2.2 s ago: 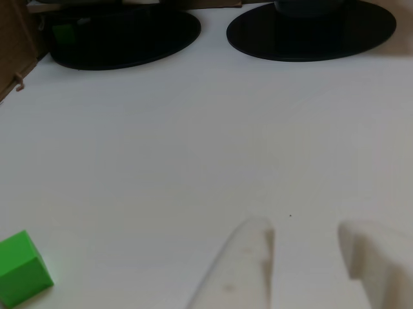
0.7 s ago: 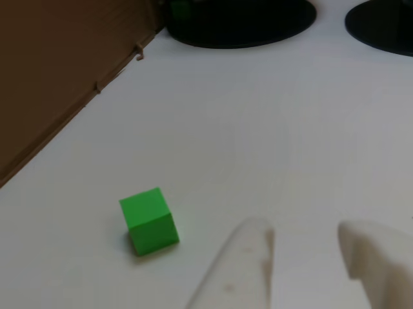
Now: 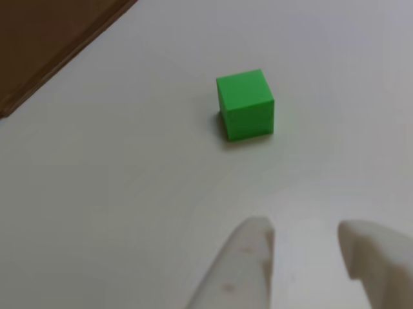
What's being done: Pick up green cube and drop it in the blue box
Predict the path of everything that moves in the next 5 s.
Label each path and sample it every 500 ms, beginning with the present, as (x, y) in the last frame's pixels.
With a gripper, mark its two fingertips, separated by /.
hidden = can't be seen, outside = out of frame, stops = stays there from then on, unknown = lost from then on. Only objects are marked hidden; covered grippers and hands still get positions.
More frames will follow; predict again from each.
green cube: (247, 105) (250, 171) (243, 107) (256, 50) (278, 58) (291, 96) (295, 144) (310, 167) (345, 185) (358, 207) (364, 232)
white robot gripper: (262, 221)/(345, 225) (262, 221)/(345, 225) (262, 221)/(345, 225) (262, 221)/(386, 244) (262, 221)/(412, 262) (262, 221)/(412, 267) stops

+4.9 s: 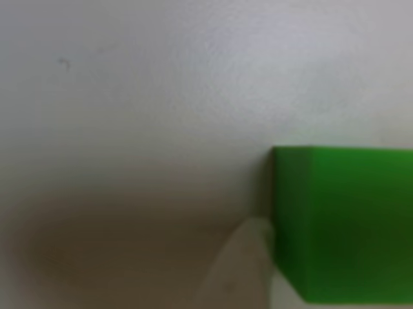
green cube: (363, 224) (367, 264) (367, 264) (367, 264) (358, 267) stops
white robot gripper: (262, 221)/(412, 267) (262, 221)/(412, 267) (262, 221)/(412, 261) (262, 221)/(412, 234) (260, 221)/(395, 222) stops

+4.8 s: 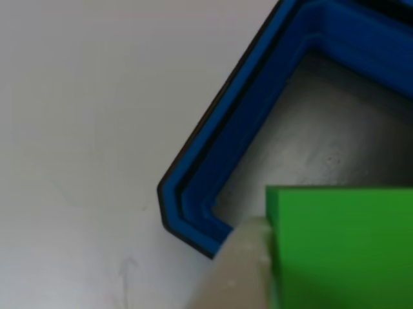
green cube: (358, 267) (358, 267) (358, 267) (358, 267) (342, 261) (326, 255) (309, 229) (294, 169) (284, 91) (347, 28) (412, 0)
white robot gripper: (260, 221)/(395, 222) (260, 221)/(395, 222) (260, 221)/(395, 222) (260, 221)/(395, 222) (261, 221)/(399, 221) (262, 221)/(404, 221) (262, 221)/(405, 220) (262, 221)/(368, 223) (262, 221)/(343, 225) stops

